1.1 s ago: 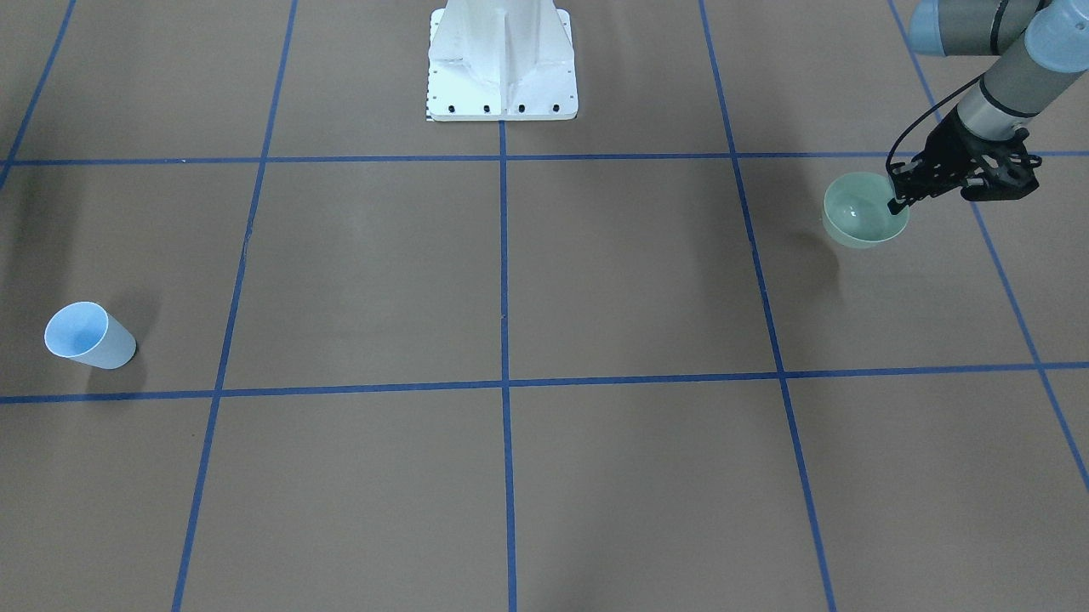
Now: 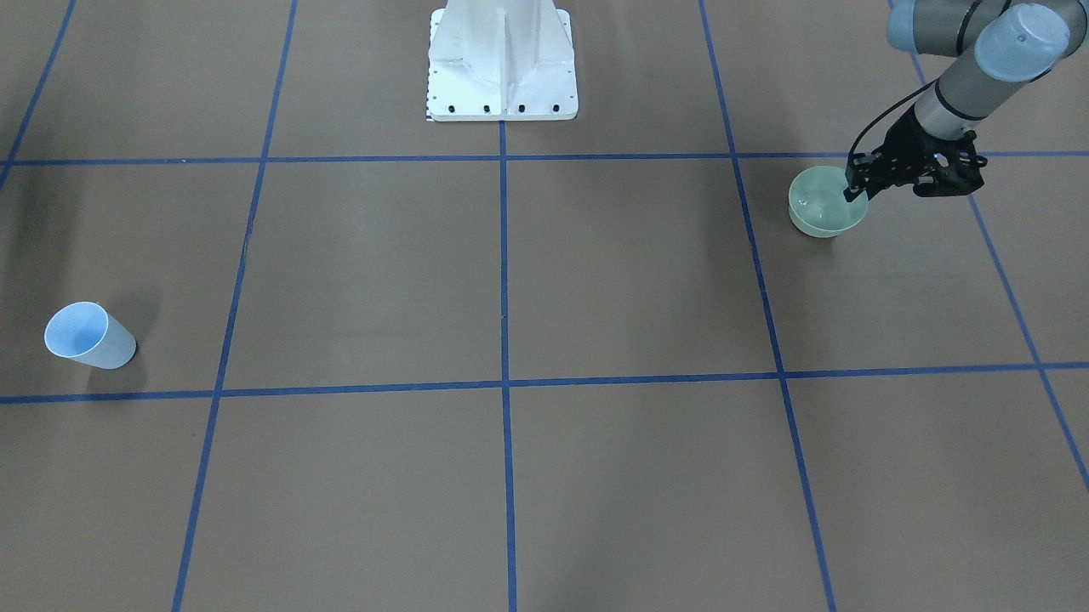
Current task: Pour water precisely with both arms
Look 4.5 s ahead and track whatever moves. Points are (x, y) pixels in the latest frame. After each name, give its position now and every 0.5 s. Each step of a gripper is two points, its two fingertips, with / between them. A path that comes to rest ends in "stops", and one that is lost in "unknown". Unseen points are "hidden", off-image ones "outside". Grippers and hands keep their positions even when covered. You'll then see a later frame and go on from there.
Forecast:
robot's left gripper: (859, 198)/(850, 198) (880, 196)/(834, 196) (968, 234)/(905, 229) outside/(1038, 266) outside outside outside stops

